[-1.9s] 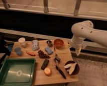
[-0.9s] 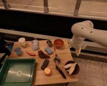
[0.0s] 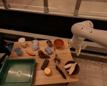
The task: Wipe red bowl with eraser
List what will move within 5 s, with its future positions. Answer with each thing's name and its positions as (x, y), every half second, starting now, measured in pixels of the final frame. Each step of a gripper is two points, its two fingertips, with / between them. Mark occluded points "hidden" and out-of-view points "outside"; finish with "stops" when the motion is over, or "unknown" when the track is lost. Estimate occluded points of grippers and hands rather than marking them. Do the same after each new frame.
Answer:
robot's right gripper: (69, 49)/(79, 55) (62, 48)/(72, 53) (52, 49)/(63, 54) (53, 49)/(63, 54) (50, 54)/(60, 58) (44, 58)/(54, 62) (43, 61)/(53, 64) (42, 62)/(51, 65) (39, 63)/(49, 65) stops

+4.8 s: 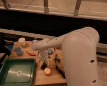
robot's right gripper: (40, 63)/(49, 64) (39, 64)/(49, 65) (40, 64)/(50, 65) (41, 65)/(50, 66) (43, 65)/(47, 66) (43, 65)/(44, 66) (42, 63)/(46, 64) (39, 63)/(48, 65) (39, 63)/(48, 65) (40, 63)/(49, 65) (40, 64)/(49, 66)

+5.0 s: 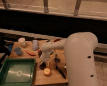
black rectangular eraser: (44, 65) (44, 64) (43, 63) (45, 56) (49, 48) (49, 47) (52, 45) (55, 44) (56, 44) (58, 43) (61, 42)
robot's right gripper: (40, 64)/(49, 66) (40, 66)/(46, 68) (43, 66)/(44, 66) (45, 59)/(46, 60) (49, 51)/(50, 51) (49, 51)/(50, 51) (52, 48)/(53, 48) (55, 47)/(55, 47) (56, 47)/(57, 47) (60, 45)/(60, 45) (61, 45)/(61, 45)

